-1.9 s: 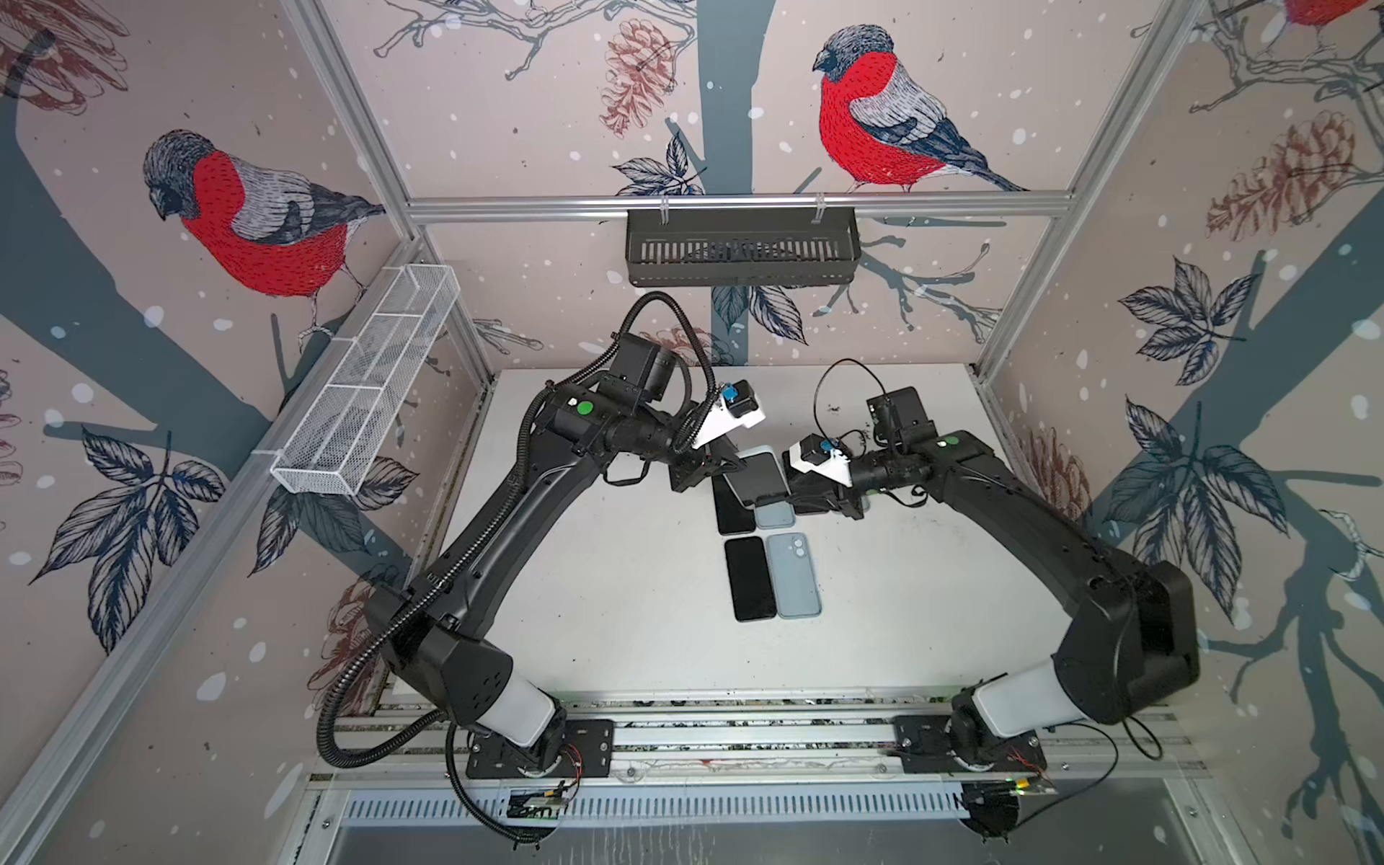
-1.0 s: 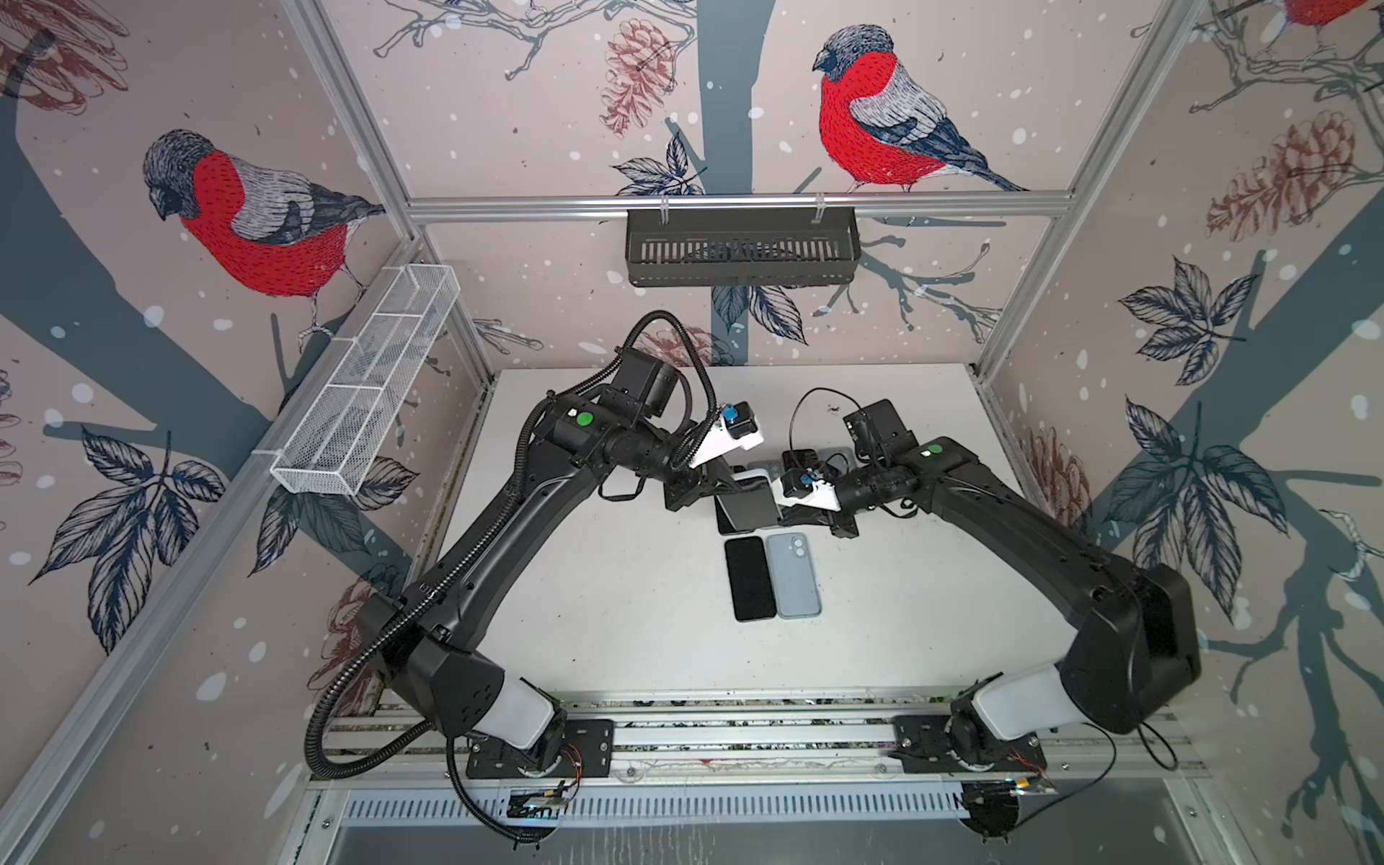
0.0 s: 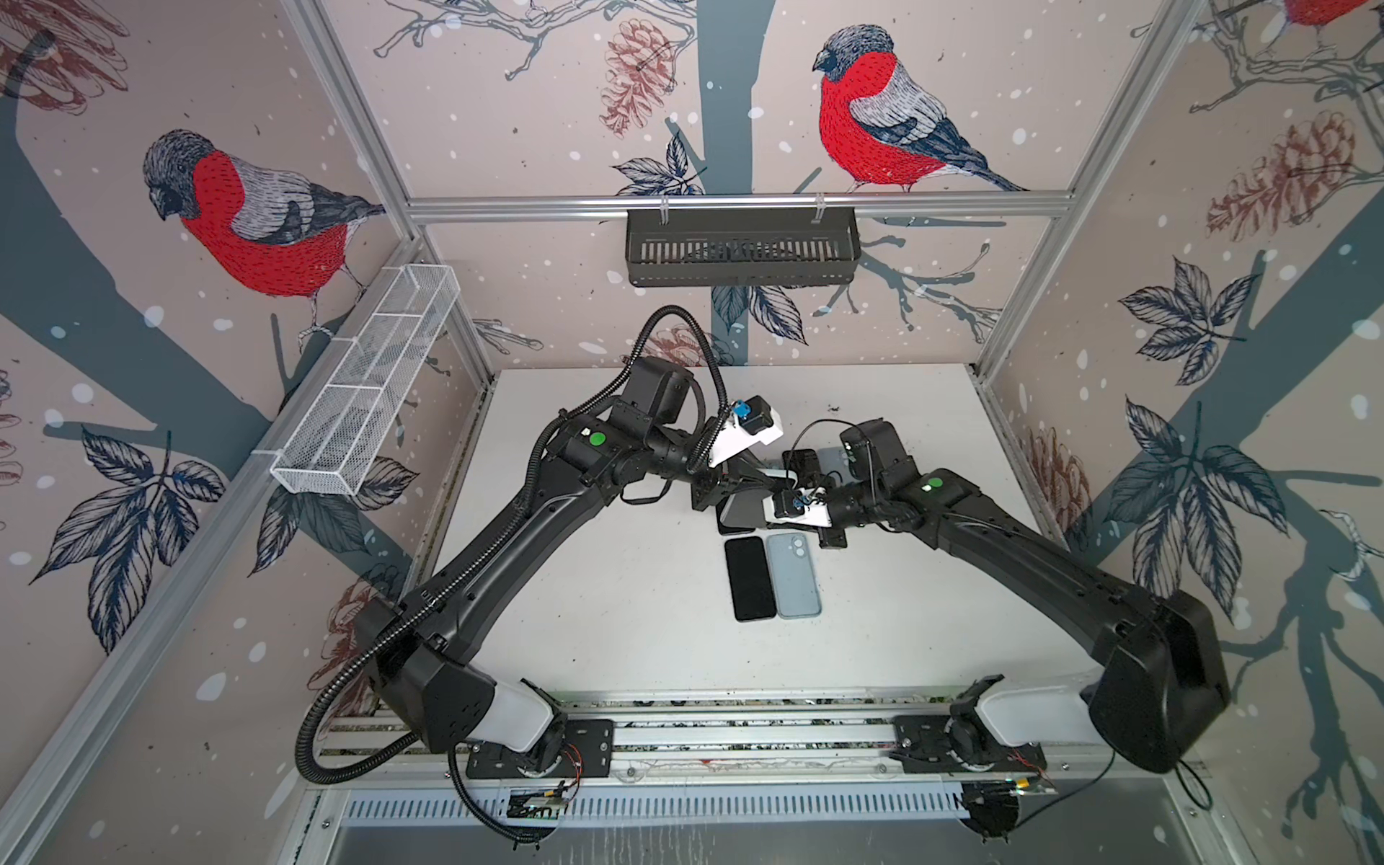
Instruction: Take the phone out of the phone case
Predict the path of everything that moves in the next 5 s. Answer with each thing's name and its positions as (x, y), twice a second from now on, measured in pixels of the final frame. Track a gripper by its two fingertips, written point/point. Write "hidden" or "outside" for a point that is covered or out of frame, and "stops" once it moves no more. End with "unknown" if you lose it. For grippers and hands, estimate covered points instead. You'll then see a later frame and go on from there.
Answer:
black smartphone: (746, 504) (746, 507) (748, 510) (755, 463) (750, 400) (755, 389) (757, 385) stops
light blue phone case: (746, 504) (746, 507) (748, 510) (755, 463) (750, 400) (755, 389) (757, 385) stops
robot's left gripper: (773, 478)/(774, 485) (782, 474)/(784, 480) (785, 477)/(786, 482) (762, 425)/(764, 429) (732, 355)/(734, 355) (732, 344)/(733, 343) (731, 345)/(732, 344) (733, 344)/(734, 343) stops
robot's right gripper: (769, 525)/(768, 520) (769, 523)/(768, 519) (769, 512)/(768, 499) (795, 503)/(807, 471) (806, 437)/(821, 426) (794, 436)/(802, 429) (793, 443)/(798, 435) stops

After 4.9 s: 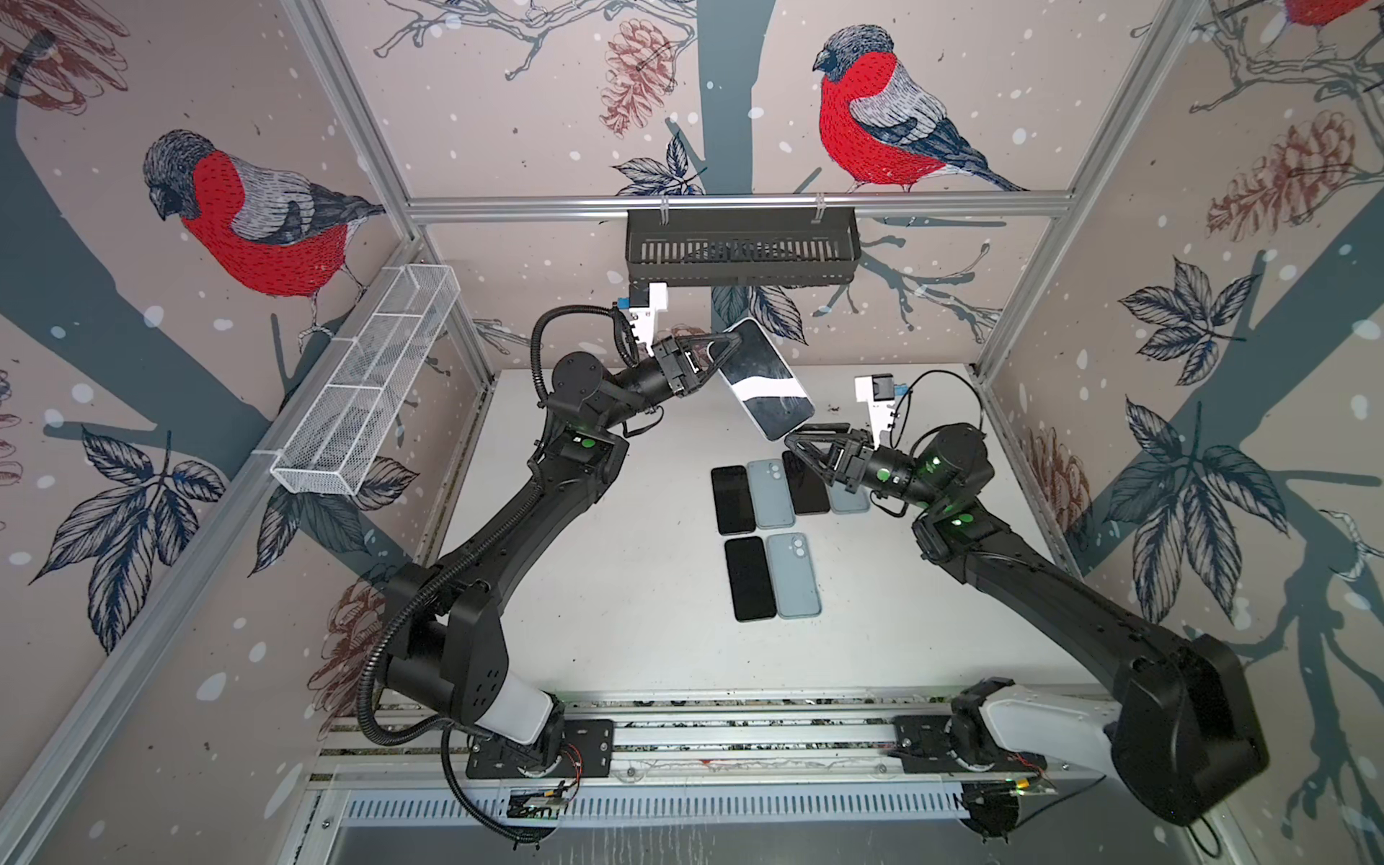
black smartphone: (763, 378) (768, 378) (780, 390) (790, 398) (792, 412) (798, 442) (807, 474) (816, 488) (822, 492) stops
light blue phone case: (763, 378) (768, 378) (780, 390) (790, 398) (792, 412) (798, 442) (807, 474) (816, 488) (822, 492) stops
robot's left gripper: (741, 340)/(742, 339) (746, 339)/(746, 338) (768, 356)/(768, 355) (766, 352)/(766, 350) (773, 365)/(774, 363) (780, 403)/(781, 401) (784, 443)/(792, 433) (776, 456)/(793, 442) (768, 434)/(803, 426) (793, 468)/(832, 485) (814, 490)/(848, 519)
robot's right gripper: (788, 437)/(792, 429) (789, 439)/(792, 430) (784, 425)/(788, 420) (807, 433)/(812, 429) (814, 441)/(815, 440) (822, 469)/(823, 469) (832, 501)/(832, 502) (841, 515)/(842, 516) (848, 514)/(849, 515) stops

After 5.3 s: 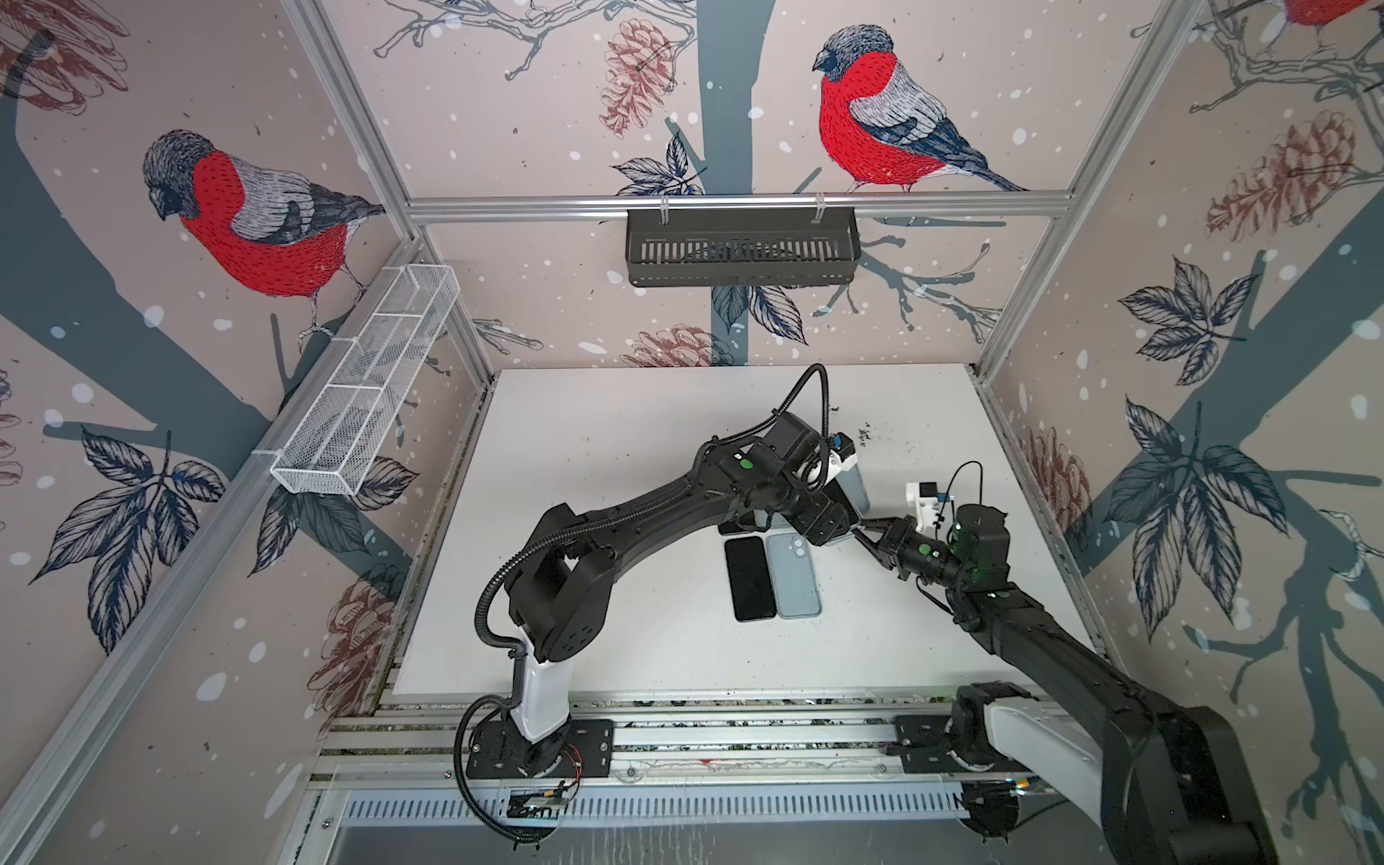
black smartphone: (828, 502) hidden hidden hidden hidden hidden hidden (838, 567) stops
light blue phone case: (830, 502) (834, 505) (838, 507) (841, 510) (867, 528) hidden (894, 562) (892, 566) (884, 569) stops
robot's left gripper: (816, 499)/(848, 531) (820, 505)/(848, 535) (823, 506)/(841, 525) (828, 513)/(832, 517) (822, 549)/(825, 553) (842, 569)/(844, 574) (840, 593)/(845, 608) (840, 590)/(852, 620) (780, 563)/(799, 577) (796, 578)/(810, 586) (811, 578)/(822, 585)
robot's right gripper: (850, 523)/(850, 525) (850, 525)/(851, 527) (853, 526)/(853, 528) (857, 529)/(857, 531) (900, 556)/(901, 559) (908, 568)/(908, 572) (909, 583)/(910, 586) (916, 584)/(918, 587) (901, 609)/(902, 612) (898, 595)/(899, 598) (898, 590)/(900, 592)

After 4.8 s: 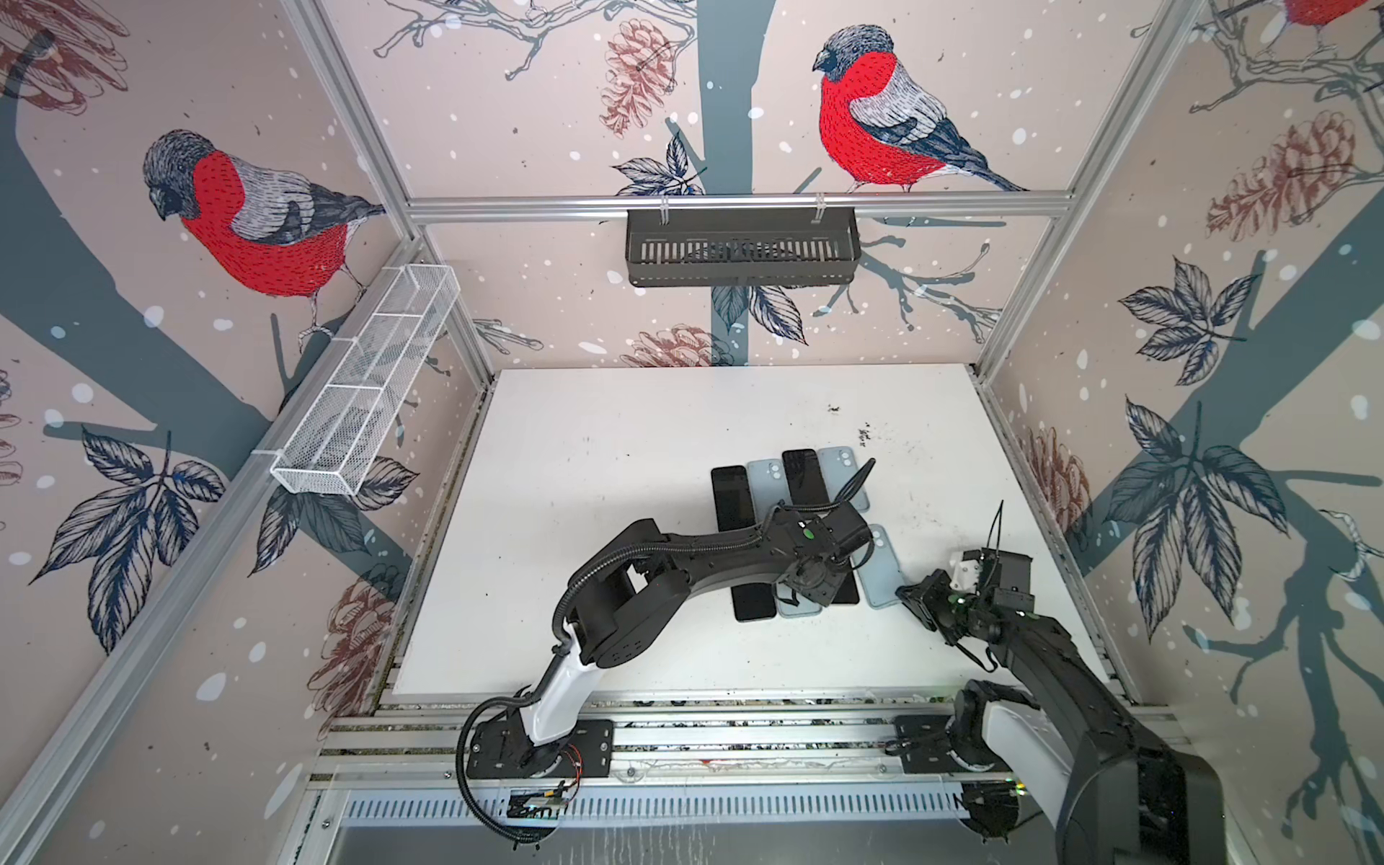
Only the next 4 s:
robot's left gripper: (807, 578)/(819, 585) (808, 578)/(821, 586) (794, 520)/(827, 531) (756, 474)/(803, 481) (619, 444)/(676, 435) (502, 500)/(555, 479) (532, 506)/(583, 499) (542, 487)/(594, 486) (538, 488)/(590, 485)
robot's right gripper: (898, 592)/(900, 595) (898, 588)/(899, 590) (893, 587)/(896, 591) (881, 563)/(905, 593) (908, 511)/(942, 543) (952, 486)/(1006, 506) (932, 497)/(987, 510) (924, 476)/(979, 490) (927, 477)/(982, 492)

